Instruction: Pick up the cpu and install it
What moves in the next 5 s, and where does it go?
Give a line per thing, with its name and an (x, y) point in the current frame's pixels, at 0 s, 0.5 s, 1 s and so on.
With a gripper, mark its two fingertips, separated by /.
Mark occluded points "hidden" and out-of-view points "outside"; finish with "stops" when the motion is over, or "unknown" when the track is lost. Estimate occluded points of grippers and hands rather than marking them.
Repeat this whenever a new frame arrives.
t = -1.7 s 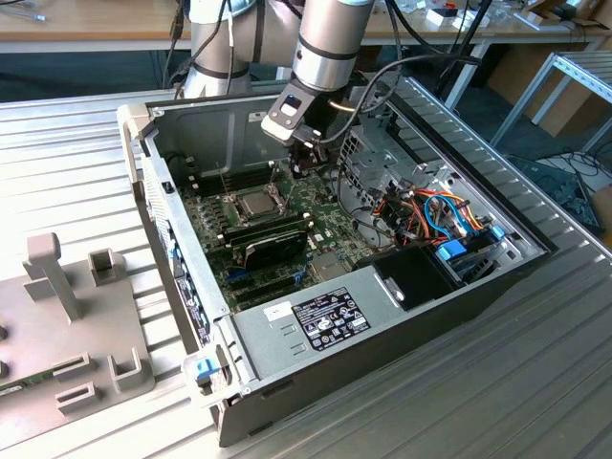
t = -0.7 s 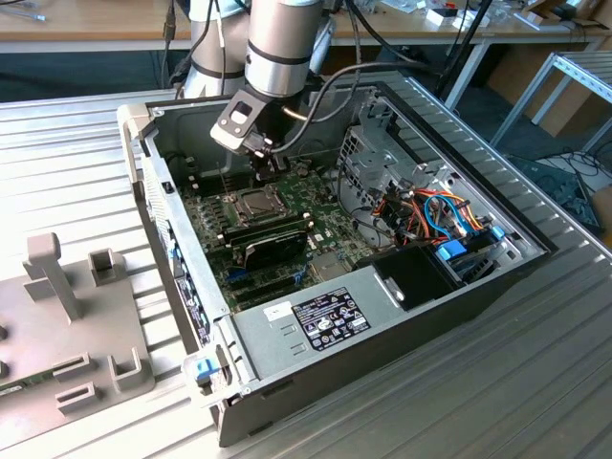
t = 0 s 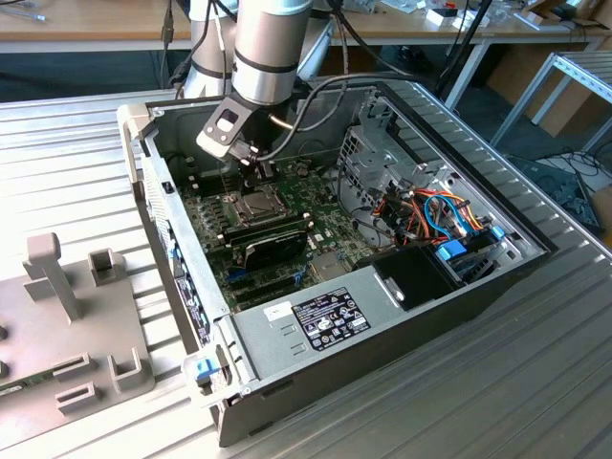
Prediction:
gripper: (245, 192)/(245, 192) (242, 195)/(242, 195) (242, 195)/(242, 195) (241, 198)/(241, 198) (240, 199)/(240, 199) (239, 202)/(239, 201) (237, 203)/(237, 203) stops

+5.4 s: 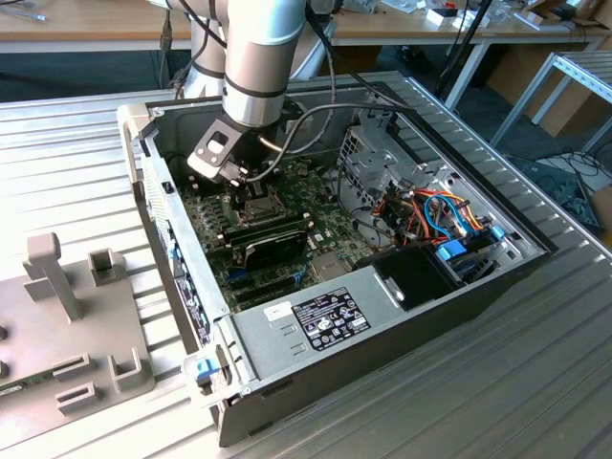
gripper: (236, 207)/(236, 207) (236, 207)/(236, 207) (236, 207)/(236, 206) (237, 203)/(237, 203) (238, 199)/(237, 199) (239, 195)/(238, 194) (239, 194)/(239, 194) (247, 193)/(247, 192) (248, 189)/(248, 189) (250, 188)/(250, 188) (256, 187)/(256, 187)

